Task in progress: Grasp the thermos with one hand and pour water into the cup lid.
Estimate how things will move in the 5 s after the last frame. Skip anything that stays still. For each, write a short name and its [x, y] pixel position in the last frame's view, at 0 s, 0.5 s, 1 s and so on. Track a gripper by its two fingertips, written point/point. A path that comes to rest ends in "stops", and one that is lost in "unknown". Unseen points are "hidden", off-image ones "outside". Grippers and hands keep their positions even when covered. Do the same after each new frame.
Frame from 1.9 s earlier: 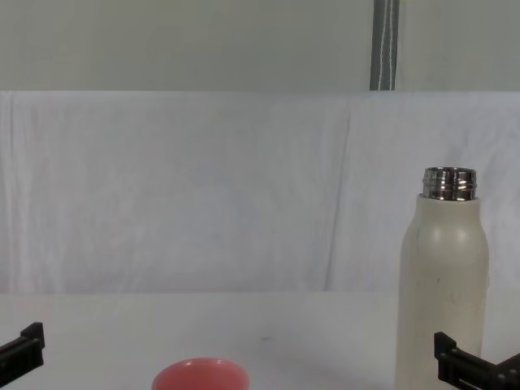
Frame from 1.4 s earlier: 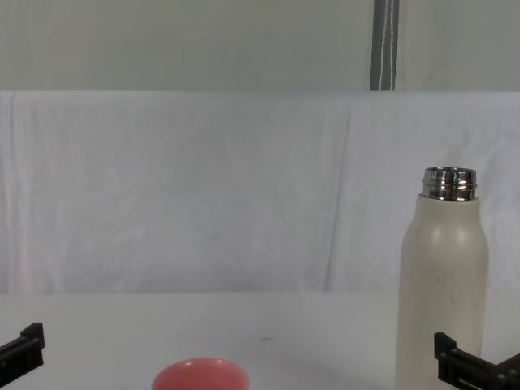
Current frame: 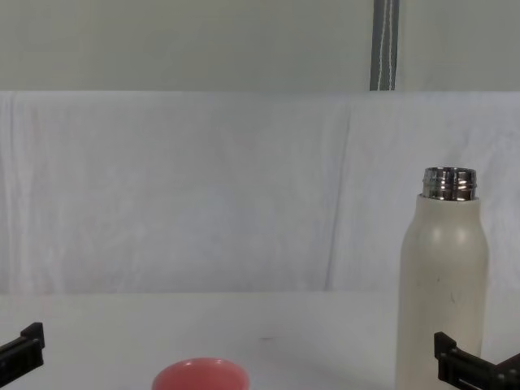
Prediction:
robot's right gripper: [436, 333]/outside [436, 333]/outside [436, 333]/outside [433, 343]/[514, 333] [430, 340]/[507, 335] [423, 339]/[496, 333] [411, 339]/[481, 332] [398, 339]/[466, 333] [387, 330]/[454, 324] stops

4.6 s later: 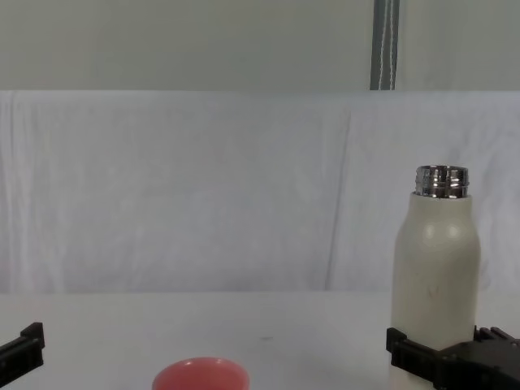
cream thermos bottle: [435, 297] [435, 297] [435, 297] [422, 270] [433, 268] [444, 267] [451, 269] [413, 298] [365, 314] [340, 317] [326, 319]
robot's right gripper: [388, 329]/[452, 324] [389, 329]/[453, 324] [389, 329]/[453, 324] [379, 303]/[445, 286] [405, 289]/[470, 252] [427, 305]/[490, 252] [435, 320]/[494, 259] [416, 347]/[463, 276] [377, 363]/[411, 286] [352, 358]/[378, 279] [349, 354]/[368, 274]

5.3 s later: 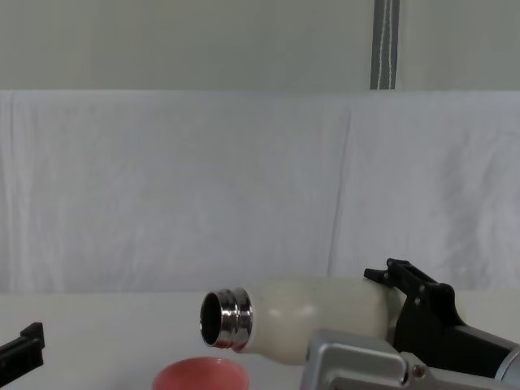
cream thermos bottle: [327, 320] [324, 315] [325, 308] [323, 307] [323, 309] [325, 309] [326, 312] [327, 312] [330, 310] stops
robot's right gripper: [350, 353]/[367, 274] [344, 346]/[360, 267] [345, 336]/[359, 257] [343, 335]/[356, 256] [343, 337]/[356, 258] [345, 336]/[357, 258] [344, 339]/[356, 260] [348, 342]/[359, 263] [350, 340]/[361, 261] [352, 338]/[363, 259] [352, 335]/[363, 257]

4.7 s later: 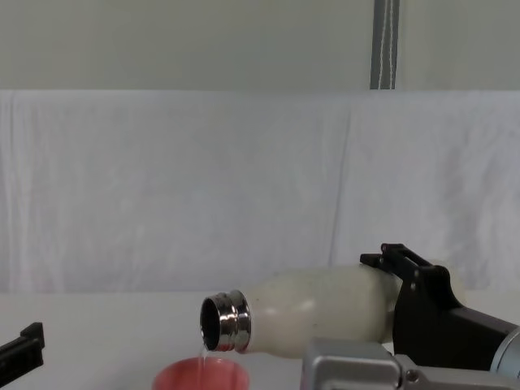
cream thermos bottle: [331, 309] [332, 306] [333, 308] [334, 310] [334, 313] [331, 319] [337, 298] [365, 262] [406, 242] [438, 240] [448, 240]
robot's right gripper: [352, 337]/[363, 259] [353, 334]/[363, 256] [355, 331]/[365, 253] [356, 330]/[365, 252] [354, 342]/[364, 264] [353, 355]/[365, 276] [352, 338]/[376, 260] [357, 308]/[400, 237] [384, 297]/[439, 239] [407, 293]/[470, 249] [408, 287]/[472, 254]

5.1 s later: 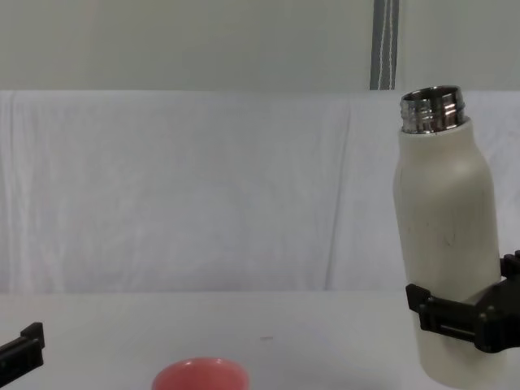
cream thermos bottle: [449, 240] [451, 246] [448, 252] [434, 260] [415, 270] [405, 278] [403, 283] [402, 288] stops
robot's right gripper: [407, 285]/[471, 256] [409, 286]/[472, 266] [403, 283]/[465, 270] [389, 290]/[449, 278] [372, 301]/[430, 290] [363, 307]/[420, 297] [356, 310]/[413, 301] [358, 320]/[415, 310] [360, 325]/[417, 315] stops

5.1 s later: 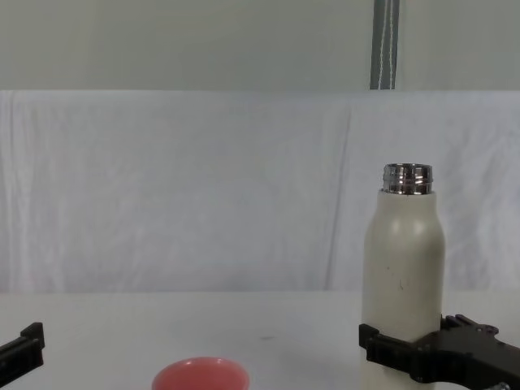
robot's right gripper: [359, 326]/[419, 314] [364, 331]/[425, 320] [367, 356]/[428, 344] [371, 373]/[433, 359] [386, 365]/[450, 351] [406, 324]/[474, 311] [418, 306]/[488, 292] [409, 307]/[480, 292] [394, 301]/[467, 284] [394, 308]/[466, 291] [394, 308]/[466, 291]

